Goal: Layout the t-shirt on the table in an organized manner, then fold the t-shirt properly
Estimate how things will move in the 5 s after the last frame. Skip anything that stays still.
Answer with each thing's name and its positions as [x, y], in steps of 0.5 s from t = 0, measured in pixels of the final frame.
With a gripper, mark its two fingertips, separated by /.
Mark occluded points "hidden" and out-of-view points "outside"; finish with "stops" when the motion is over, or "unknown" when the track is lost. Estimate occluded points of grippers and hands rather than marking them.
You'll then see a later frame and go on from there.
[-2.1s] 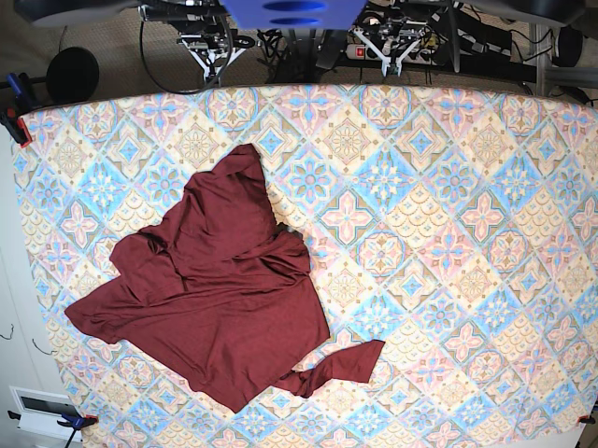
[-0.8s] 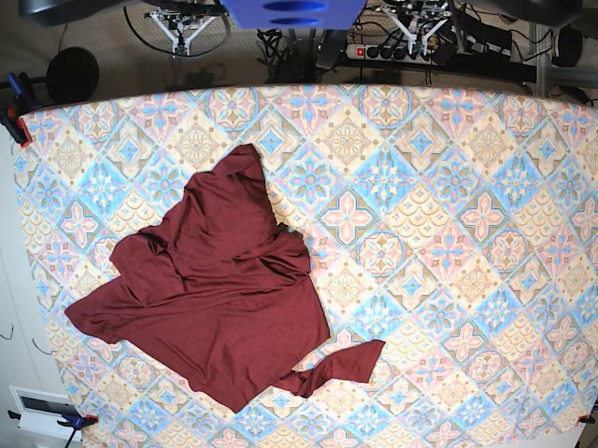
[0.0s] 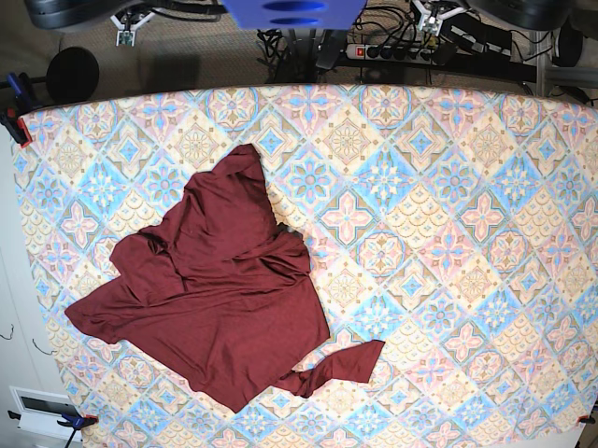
maroon long-sleeve t-shirt: [222, 289] [222, 289] [222, 289] [222, 289] [222, 289] [222, 289] [222, 289] [222, 289] [224, 290] [229, 292] [234, 292]
robot's left gripper: [428, 16]/[427, 15] [423, 43]/[422, 43] [419, 88]/[418, 88] [418, 157]/[417, 157] [399, 203]/[391, 201] [406, 207]/[384, 203] [401, 207]/[378, 203] [402, 206]/[379, 202] [402, 204]/[379, 201] [409, 195]/[387, 192] [452, 187]/[430, 188]
robot's right gripper: [136, 16]/[136, 16] [104, 39]/[103, 39] [93, 81]/[93, 81] [138, 174]/[138, 174] [161, 232]/[147, 227] [169, 249]/[154, 244] [151, 234]/[132, 231] [142, 232]/[141, 232] [119, 240]/[118, 240] [283, 220]/[281, 221] [342, 200]/[341, 202]

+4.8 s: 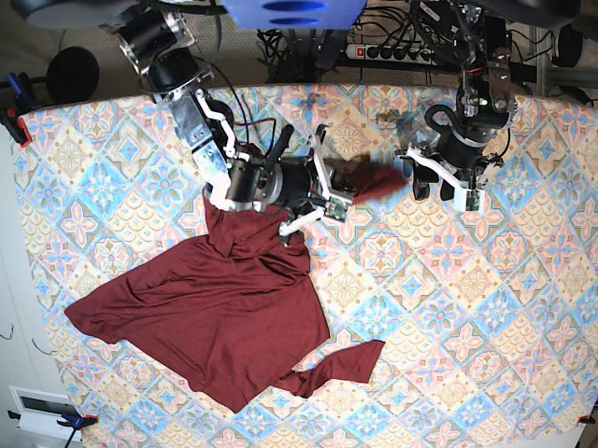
maroon long-sleeve t-shirt: [234, 294] [235, 290] [235, 292] [235, 292] [235, 292] [262, 290] [299, 276] [299, 276] [299, 276] [320, 272] [324, 271]
robot's left gripper: [440, 190]/[418, 189] [438, 189]/[416, 188] [410, 211]/[382, 207] [328, 237]/[300, 236] [291, 237]/[286, 238] [426, 233]/[424, 233] [468, 186]/[466, 186] [496, 172]/[472, 176] [491, 219]/[466, 223] [468, 254]/[445, 260] [382, 316]/[356, 319]
robot's right gripper: [339, 187]/[338, 189] [305, 240]/[301, 246] [274, 235]/[264, 245] [214, 229]/[203, 237] [209, 228]/[198, 235] [212, 214]/[201, 222] [276, 196]/[267, 207] [204, 237]/[193, 241] [205, 264]/[193, 266] [289, 258]/[279, 266] [235, 263]/[223, 268]

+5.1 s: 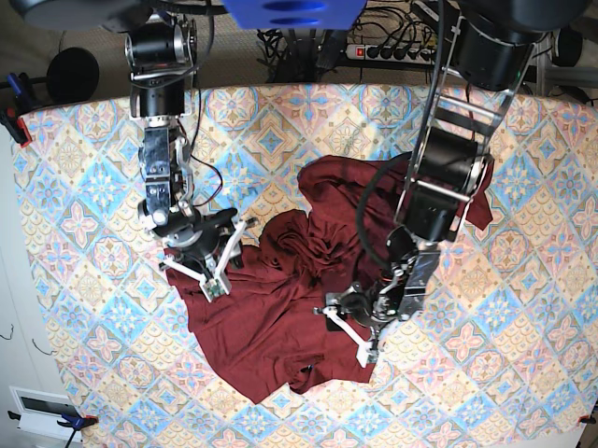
maroon long-sleeve t-shirt: [324, 271] [324, 271] [379, 258] [435, 245] [446, 243] [446, 243] [446, 243] [437, 246] [426, 249] [408, 258] [390, 267]
robot's left gripper: [366, 313]/[340, 315] [368, 298]/[352, 298] [479, 292]/[478, 293] [568, 224]/[567, 225] [567, 237]/[547, 249] [546, 244]/[519, 258] [479, 199]/[448, 202] [437, 190]/[436, 189] [411, 195]/[410, 195] [374, 186]/[373, 186] [414, 196]/[413, 196]
robot's right gripper: [234, 259]/[222, 264] [228, 250]/[216, 255] [235, 252]/[223, 257] [304, 196]/[295, 207] [311, 171]/[298, 190] [327, 206]/[314, 225] [356, 191]/[347, 211] [340, 196]/[340, 197] [263, 240]/[263, 241] [226, 322]/[223, 324] [237, 266]/[225, 277]

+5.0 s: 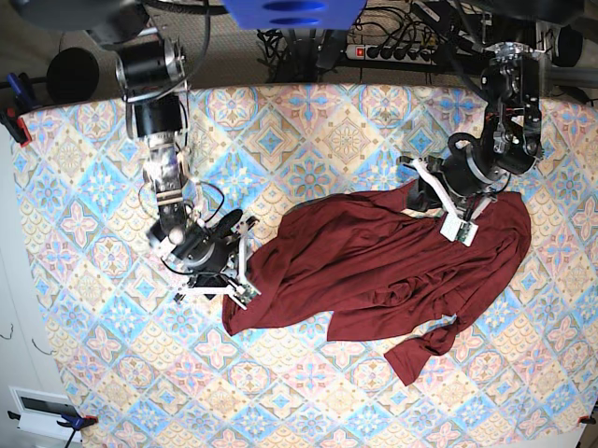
maroon long-sleeve t-shirt: [390, 267] [390, 267] [390, 267] [388, 269] [388, 271] [391, 277] [390, 281] [390, 286] stops
robot's left gripper: [409, 196]/[409, 196] [444, 197]/[423, 188] [415, 178]/[399, 169] [299, 177]/[296, 175] [192, 257]/[190, 254] [195, 402]/[193, 400] outside outside [452, 428]/[423, 431] [437, 306]/[407, 304] [518, 228]/[493, 240]
robot's right gripper: [235, 268]/[222, 280] [240, 245]/[228, 257] [241, 238]/[228, 250] [200, 217]/[186, 226] [118, 207]/[102, 212] [171, 172]/[156, 182] [277, 214]/[264, 227] [303, 206]/[291, 221] [312, 202]/[302, 217] [329, 203]/[319, 218] [340, 209]/[326, 232]

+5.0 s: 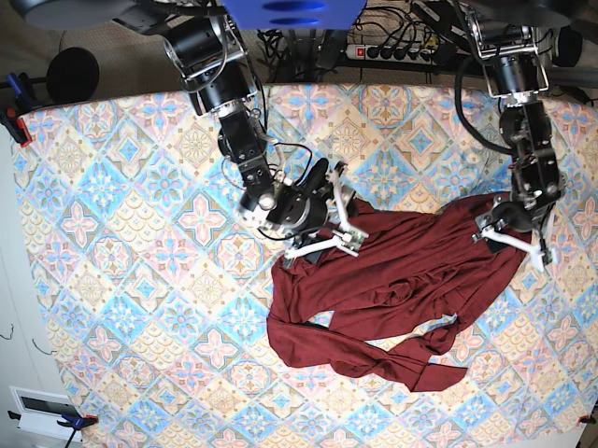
maroon long-sleeve t-shirt: [390, 288] [390, 288] [390, 288] [387, 288] [353, 289] [319, 290] [313, 290] [313, 290] [315, 279] [310, 253] [300, 236]
robot's left gripper: [518, 224]/[493, 238] [517, 185]/[494, 203] [516, 180]/[493, 198] [516, 181]/[493, 199] [515, 181]/[492, 199] [486, 185]/[459, 197] [463, 256]/[437, 272] [419, 269]/[394, 279] [405, 225]/[403, 226] [402, 146]/[400, 146] [388, 104]/[385, 105]
robot's right gripper: [343, 207]/[327, 232] [346, 203]/[328, 235] [374, 196]/[366, 232] [347, 198]/[344, 216] [233, 277]/[232, 279] [136, 283]/[134, 284] [129, 278]/[127, 279] [132, 275]/[130, 276] [131, 269]/[130, 271] [117, 265]/[115, 266] [68, 252]/[67, 253]

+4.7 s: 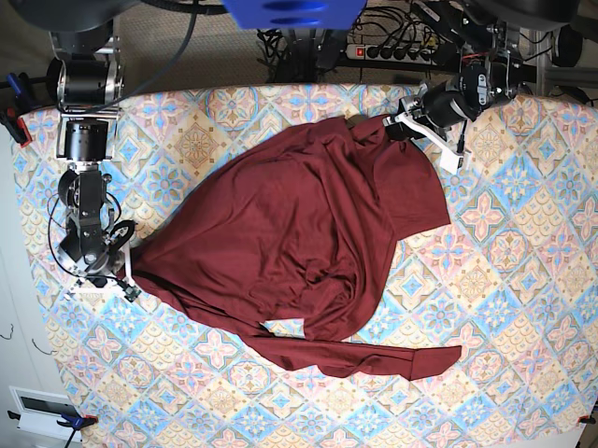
maroon long-sleeve t-shirt: [306, 243] [297, 233] [294, 226] [296, 223] [298, 224] [300, 226] [305, 229] [312, 232] stops
robot's left gripper: [394, 126]/[392, 126] [392, 106]/[389, 106] [414, 109]/[399, 108] [443, 188]/[409, 195] [374, 241]/[337, 251] [370, 232]/[356, 233] [454, 269]/[454, 269] [521, 298]/[521, 298] [478, 262]/[477, 262] [467, 257]/[461, 259] [462, 257]/[455, 259]
robot's right gripper: [103, 262]/[101, 264] [69, 254]/[68, 255] [64, 246]/[58, 251] [74, 227]/[68, 232] [93, 225]/[86, 230] [90, 224]/[83, 229] [135, 210]/[130, 216] [187, 161]/[182, 168] [162, 206]/[150, 218] [159, 204]/[140, 215] [187, 190]/[168, 200]

